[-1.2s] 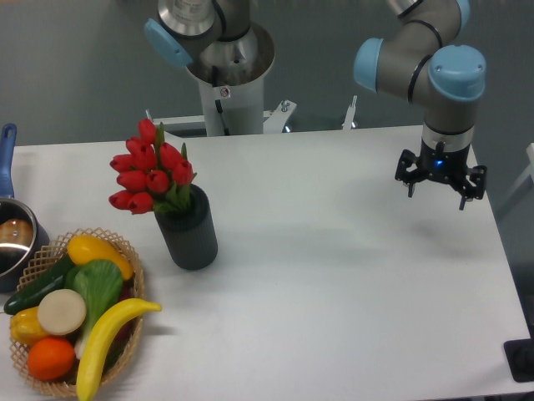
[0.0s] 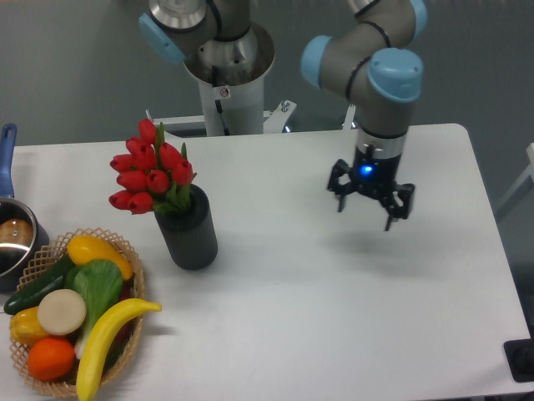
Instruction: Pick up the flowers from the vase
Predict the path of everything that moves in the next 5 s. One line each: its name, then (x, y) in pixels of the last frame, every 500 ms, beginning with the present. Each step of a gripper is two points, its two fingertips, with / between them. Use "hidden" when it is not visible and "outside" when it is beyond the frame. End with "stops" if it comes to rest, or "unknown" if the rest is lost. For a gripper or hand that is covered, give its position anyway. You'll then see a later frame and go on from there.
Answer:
red tulip bouquet: (155, 175) (155, 175) (155, 175) (155, 175) (155, 176) (153, 177) (150, 182) (147, 180) (147, 169) (152, 156) (159, 141)
gripper: (384, 225)/(341, 208) (352, 226)/(306, 208) (274, 209)/(232, 184) (228, 190)/(190, 162) (210, 193)/(175, 163) (196, 205)/(163, 172) (178, 204)/(159, 183) (166, 190)/(166, 190) (165, 179)/(165, 179) (165, 169)/(165, 169) (171, 150)/(171, 150)

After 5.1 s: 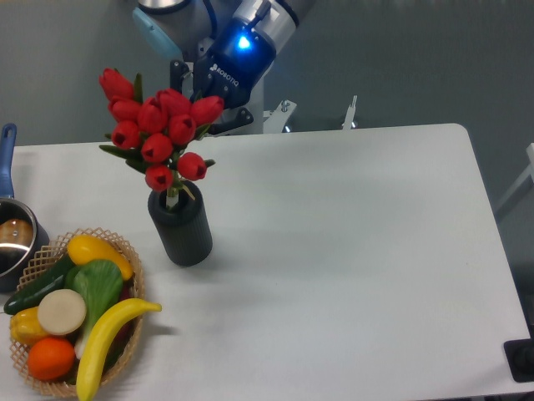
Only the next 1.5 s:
red tulip bouquet: (160, 138) (195, 130) (235, 130) (317, 179)
gripper: (175, 146)/(175, 146) (203, 138)/(203, 138) (244, 140)/(244, 140) (333, 180)/(332, 179)

